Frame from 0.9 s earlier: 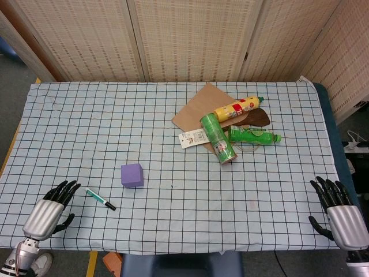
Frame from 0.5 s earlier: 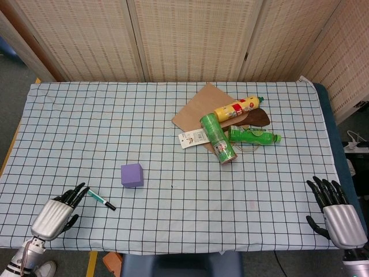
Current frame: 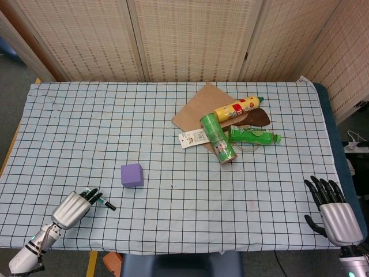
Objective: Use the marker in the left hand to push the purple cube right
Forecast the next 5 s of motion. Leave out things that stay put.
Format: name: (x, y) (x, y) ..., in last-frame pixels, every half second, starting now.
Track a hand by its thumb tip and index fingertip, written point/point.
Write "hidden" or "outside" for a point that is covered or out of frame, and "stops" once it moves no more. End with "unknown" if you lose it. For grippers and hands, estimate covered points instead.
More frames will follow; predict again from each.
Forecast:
green and white marker: (101, 199) (101, 199) (100, 200) (95, 198) (78, 188) (68, 179) (92, 175) (106, 173) (114, 174) (127, 174) (140, 177)
purple cube: (132, 175) (132, 175) (132, 175) (132, 175) (132, 175) (132, 175) (132, 175) (134, 175) (142, 177) (155, 178) (167, 182)
left robot hand: (92, 207)/(102, 194) (99, 204)/(110, 194) (100, 203)/(107, 195) (95, 200)/(102, 192) (77, 190)/(82, 182) (68, 182)/(71, 172) (92, 178)/(96, 168) (107, 175)/(111, 166) (115, 177)/(119, 167) (129, 176)/(134, 167) (141, 179)/(146, 171)

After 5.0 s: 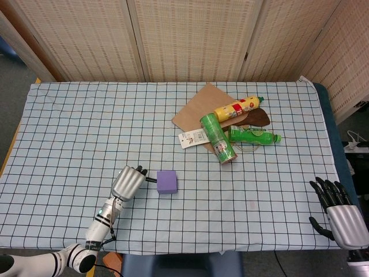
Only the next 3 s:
green and white marker: (140, 177) (152, 177) (165, 179) (178, 184) (185, 184) (154, 182) (109, 184)
purple cube: (167, 182) (181, 184) (193, 187) (206, 190) (213, 189) stops
left robot hand: (141, 179)/(146, 171) (155, 181)/(161, 172) (169, 183)/(175, 175) (181, 188)/(188, 181) (189, 188)/(196, 181) (157, 186)/(163, 179) (110, 187)/(114, 178)
right robot hand: (310, 218)/(310, 182) (308, 218)/(308, 182) (311, 218)/(312, 182) (315, 219)/(316, 183) (318, 219)/(320, 182) (315, 218)/(317, 182) (308, 218)/(307, 182)

